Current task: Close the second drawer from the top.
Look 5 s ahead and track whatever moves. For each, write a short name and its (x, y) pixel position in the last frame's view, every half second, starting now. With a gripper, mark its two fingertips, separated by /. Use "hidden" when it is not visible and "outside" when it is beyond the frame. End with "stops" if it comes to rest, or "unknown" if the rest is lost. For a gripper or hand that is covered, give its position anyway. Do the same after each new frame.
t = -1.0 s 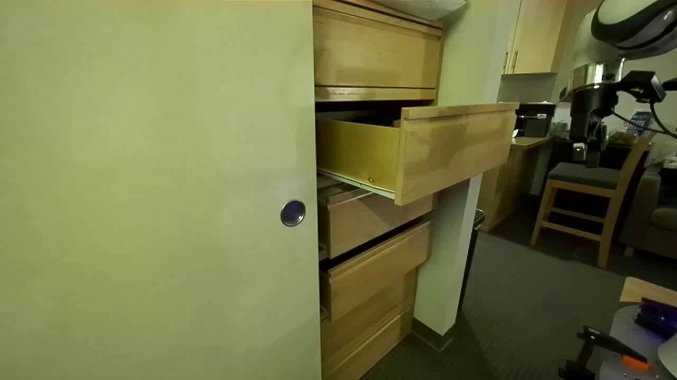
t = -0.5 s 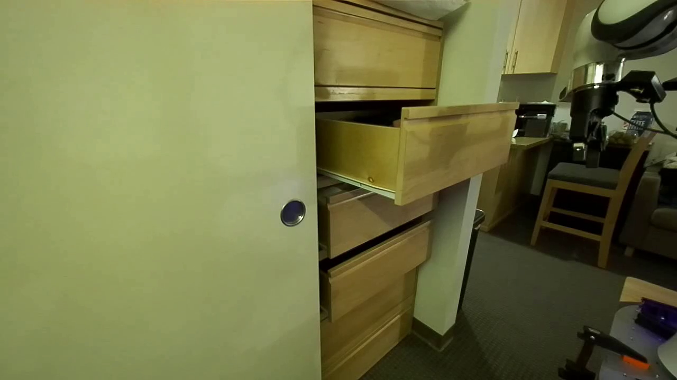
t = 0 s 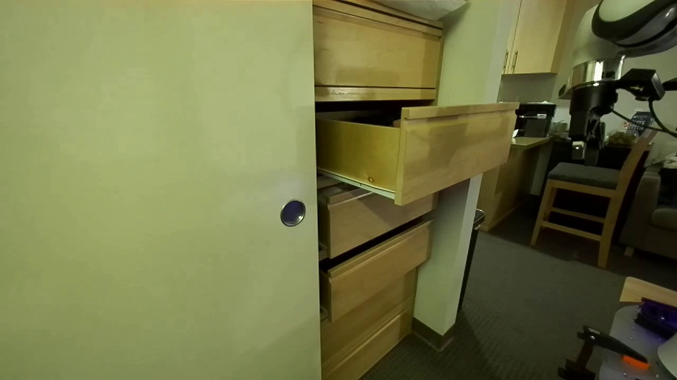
light wooden drawer: (417, 146) (417, 146) (417, 146) (417, 146) (417, 146) (414, 145) (407, 144) (402, 143) (396, 142) (388, 141) (379, 140)
gripper: (591, 166)/(578, 161) (577, 145)/(572, 143) (546, 133)/(547, 134) (516, 132)/(519, 137) (486, 138)/(481, 144) (465, 135)/(454, 140) (455, 134)/(443, 139) (451, 132)/(437, 137) (440, 129)/(423, 134) (422, 122)/(404, 128) (398, 121)/(379, 127)

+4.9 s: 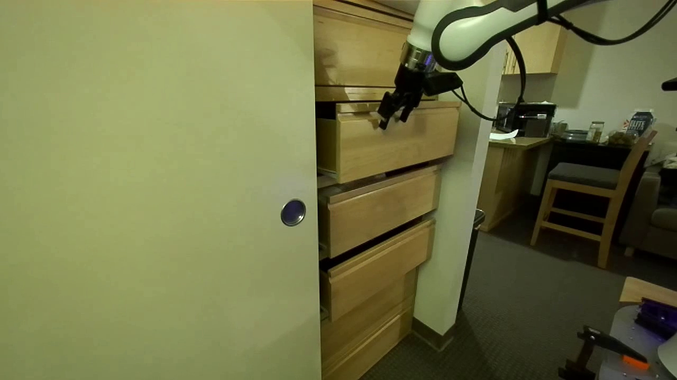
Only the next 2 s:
gripper: (401, 121)/(383, 127) (376, 122)/(356, 129) (366, 120)/(346, 126) (384, 114)/(366, 119) (442, 115)/(430, 120)

